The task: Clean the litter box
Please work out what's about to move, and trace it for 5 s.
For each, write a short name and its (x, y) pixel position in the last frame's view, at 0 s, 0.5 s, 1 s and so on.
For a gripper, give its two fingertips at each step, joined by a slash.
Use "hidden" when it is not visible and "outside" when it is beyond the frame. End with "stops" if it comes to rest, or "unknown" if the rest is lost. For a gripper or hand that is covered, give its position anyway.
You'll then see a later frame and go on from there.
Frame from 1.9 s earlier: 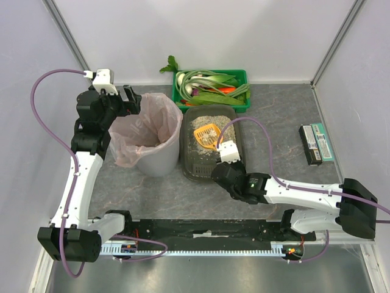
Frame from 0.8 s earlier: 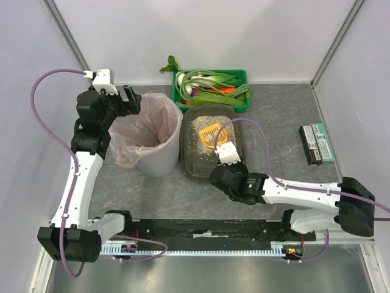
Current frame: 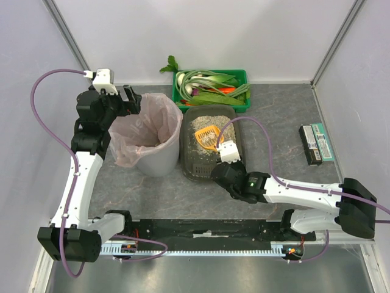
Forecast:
orange slotted litter scoop: (212, 140) (214, 142) (219, 136) (209, 102) (174, 112) (170, 109) (167, 120) (169, 120) (173, 116) (176, 112) (189, 107)
beige litter clumps: (210, 137) (211, 139) (217, 132) (206, 96) (170, 108) (165, 105) (162, 117) hidden hidden hidden hidden
robot's right gripper: (227, 166)/(236, 163) (228, 167)/(238, 164) (233, 162)/(243, 159) (231, 133)/(242, 129) (201, 134)/(210, 126) (198, 130)/(205, 122) (195, 134)/(200, 125) (193, 132)/(193, 124) (190, 133)/(187, 128) (198, 130)/(201, 122) (233, 122)/(243, 114)

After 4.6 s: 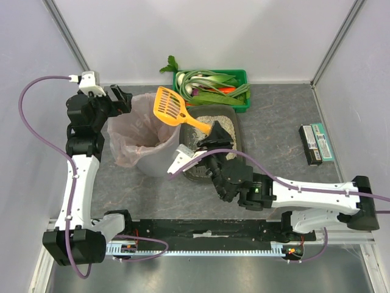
orange slotted litter scoop: (177, 110) (194, 105) (210, 106) (214, 132) (226, 145) (240, 142) (242, 136) (243, 144) (238, 141) (232, 135) (233, 141)
dark gray litter box: (212, 143) (212, 143) (212, 143) (212, 143) (214, 144) (226, 145) (230, 145) stops
robot's left gripper: (110, 96)/(131, 94) (121, 96)/(140, 96) (129, 98)/(148, 98) stops
robot's right gripper: (208, 129)/(213, 121) (239, 114)/(249, 108) (228, 124)/(237, 119) (230, 150)/(239, 147) (239, 161)/(248, 158) (255, 158)/(264, 157) (255, 152)/(265, 150) (256, 158)/(266, 156) (250, 154)/(259, 151) (244, 147)/(252, 144) (243, 151)/(251, 148)

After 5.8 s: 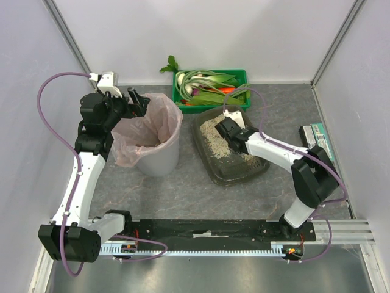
orange slotted litter scoop: (235, 139) (232, 138) (230, 138) (229, 139) (229, 138) (227, 136) (224, 137) (224, 139) (227, 140) (230, 140) (233, 139)
beige litter clump: hidden hidden hidden hidden (227, 133) (224, 133) (220, 134) (219, 137) (224, 138) (226, 138) (229, 136)
robot's left gripper: (129, 98)/(148, 98) (129, 98)/(148, 98) (129, 98)/(148, 98) (129, 98)/(148, 98) (129, 98)/(148, 98) (128, 98)/(148, 98) (129, 98)/(148, 98) (129, 99)/(149, 99) (136, 100)/(155, 101) stops
robot's right gripper: (240, 148)/(248, 146) (243, 150)/(252, 148) (243, 163)/(252, 161) (243, 164)/(252, 162) (242, 165)/(251, 164) (239, 165)/(248, 164) (237, 164)/(246, 161) (239, 165)/(248, 162) (243, 166)/(252, 164) (246, 165)/(256, 163) (247, 166)/(257, 164)

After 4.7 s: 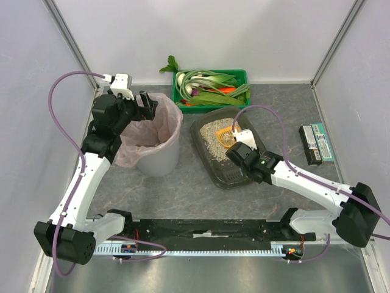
orange slotted litter scoop: (231, 140) (235, 139) (239, 136) (235, 132) (228, 114) (219, 99) (194, 102) (188, 109) (188, 120) (183, 124) (181, 122)
gray bin with pink liner: (147, 134) (147, 134) (147, 134) (147, 134) (149, 134) (158, 134) (168, 135) stops
beige litter clump: (227, 137) (230, 134) (235, 131) (228, 128) (222, 111) (212, 97) (187, 105) (180, 114) (180, 126) (174, 142) (177, 146)
robot's left gripper: (137, 100)/(156, 102) (137, 101)/(157, 103) (119, 103)/(140, 103) (114, 108)/(135, 107) (110, 116)/(124, 114) (127, 115)/(131, 115) (138, 115)/(139, 115) stops
robot's right gripper: (247, 166)/(256, 164) (249, 167)/(258, 165) (252, 165)/(262, 163) (247, 159)/(257, 157) (244, 146)/(254, 143) (243, 131)/(254, 127) (221, 130)/(230, 123) (220, 131)/(226, 124) (222, 130)/(224, 124) (217, 130)/(216, 126) (216, 129)/(216, 127)

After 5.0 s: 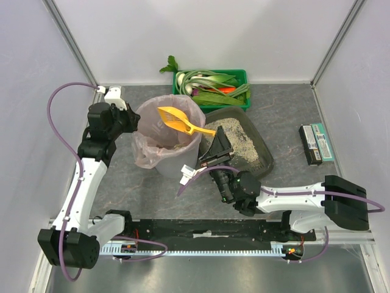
orange slotted litter scoop: (180, 121) (187, 114) (202, 104) (223, 119) (231, 141) (236, 144) (242, 138) (244, 143) (246, 144) (245, 135) (240, 130)
gray bin with pink liner: (168, 135) (166, 135) (157, 128) stops
robot's left gripper: (138, 116)/(139, 116) (132, 117)/(133, 117) (122, 115)/(123, 114) (113, 114)/(130, 111) (119, 98)/(142, 99) (193, 98)/(209, 116) (229, 131)/(235, 151) (235, 140)/(240, 157) (237, 152)/(237, 152) (241, 139)/(241, 139) (242, 135)/(242, 135)
robot's right gripper: (217, 130)/(217, 127) (224, 128)/(228, 121) (236, 134)/(246, 127) (247, 148)/(257, 143) (250, 169)/(259, 165) (256, 165)/(265, 161) (260, 163)/(270, 159) (259, 165)/(269, 161) (260, 164)/(269, 160) (251, 137)/(274, 132) (257, 114)/(280, 113)

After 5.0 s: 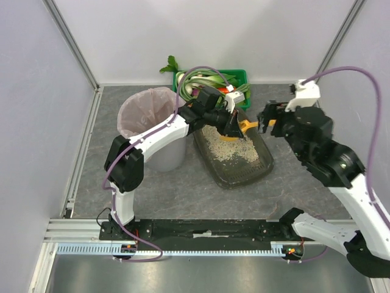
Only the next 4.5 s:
orange slotted litter scoop: (239, 129) (238, 133) (238, 131) (238, 131) (238, 132) (241, 134) (243, 141) (243, 146) (244, 149) (240, 147)
robot's left gripper: (242, 136)/(242, 136) (237, 137)/(237, 137) (240, 136)/(240, 136) (240, 135)/(240, 135) (239, 136)/(239, 136) (238, 134)/(241, 137) (228, 122)/(238, 127) (214, 113)/(227, 119) (207, 119)/(221, 125) (207, 126)/(218, 130)
robot's right gripper: (259, 113)/(282, 112) (256, 114)/(277, 113) (266, 109)/(282, 110) (263, 112)/(276, 111) (260, 114)/(268, 112) (262, 117)/(270, 115) (270, 124)/(280, 123) (252, 135)/(262, 131) (251, 139)/(261, 135) (249, 143)/(258, 139)

